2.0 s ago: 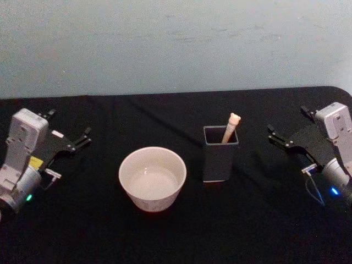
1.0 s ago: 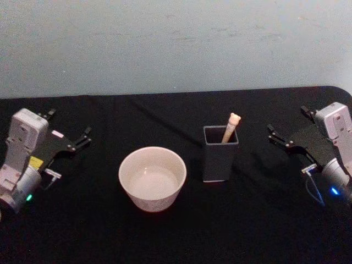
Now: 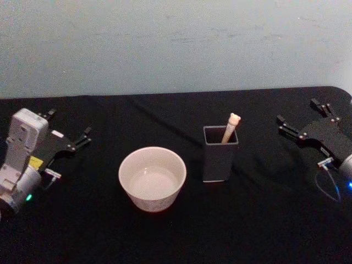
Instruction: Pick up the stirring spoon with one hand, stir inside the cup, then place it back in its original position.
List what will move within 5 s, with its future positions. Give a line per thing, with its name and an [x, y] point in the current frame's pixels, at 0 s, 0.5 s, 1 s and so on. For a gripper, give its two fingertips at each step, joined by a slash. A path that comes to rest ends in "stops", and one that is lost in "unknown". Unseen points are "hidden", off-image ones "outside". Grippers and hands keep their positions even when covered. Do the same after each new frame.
robot's right gripper: [281, 119]/[313, 103] [268, 130]/[298, 111] [243, 131]/[271, 111] [228, 127]/[254, 109] [224, 127]/[249, 112] [223, 128]/[247, 114] [224, 128]/[248, 114] [224, 128]/[247, 114] [229, 124]/[242, 117] [233, 123]/[239, 119] [233, 123]/[239, 119]

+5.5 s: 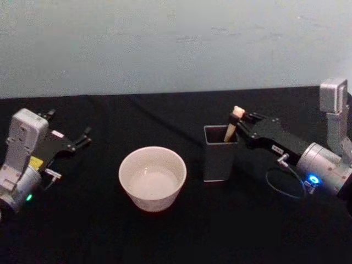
metal spoon with cream handle: [225, 140] [232, 119] [236, 97] [217, 97] [193, 117] [180, 139] [166, 158] [152, 164] [147, 162] [152, 166] [156, 170]
robot's right gripper: [233, 117]/[239, 114] [245, 95]/[250, 92] [253, 72]/[259, 69] [232, 68]/[238, 65] [195, 95]/[201, 90] [177, 123]/[182, 117] [165, 138]/[170, 132] [145, 148]/[150, 141] [146, 130]/[151, 124] [162, 132]/[167, 126] [152, 149]/[156, 143]

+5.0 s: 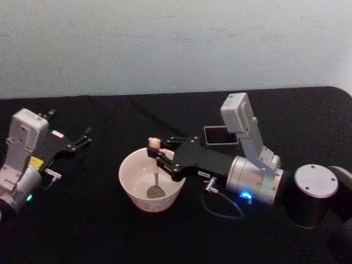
metal spoon with cream handle: [156, 170] [140, 166] [156, 145] [153, 150] [150, 156] [148, 161] [150, 165] [151, 166] [147, 153] [163, 143] [172, 133]
robot's right gripper: [152, 149]/[156, 143] [132, 144]/[137, 138] [150, 122]/[155, 117] [159, 138]/[164, 132] [137, 152]/[142, 146] [138, 133]/[143, 127] [156, 129]/[161, 124] [140, 149]/[145, 142] [137, 128]/[143, 122] [159, 120]/[165, 115] [168, 108]/[174, 104]

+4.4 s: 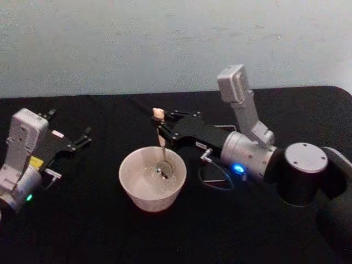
metal spoon with cream handle: [162, 144] [168, 140] [188, 108] [217, 91] [228, 98] [226, 116] [225, 130] [224, 139] [223, 141] stops
robot's right gripper: [156, 120]/[161, 115] [165, 113]/[171, 109] [191, 78]/[197, 75] [228, 59]/[234, 56] [235, 68]/[242, 66] [230, 90]/[237, 88] [228, 106]/[235, 104] [228, 113]/[234, 111] [226, 116]/[232, 114] stops

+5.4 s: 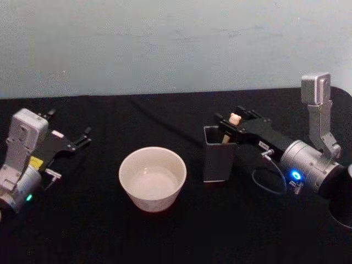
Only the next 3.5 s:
robot's right gripper: [219, 118]/[239, 110] [221, 110]/[249, 101] [267, 82]/[304, 79] [272, 120]/[308, 114] stops

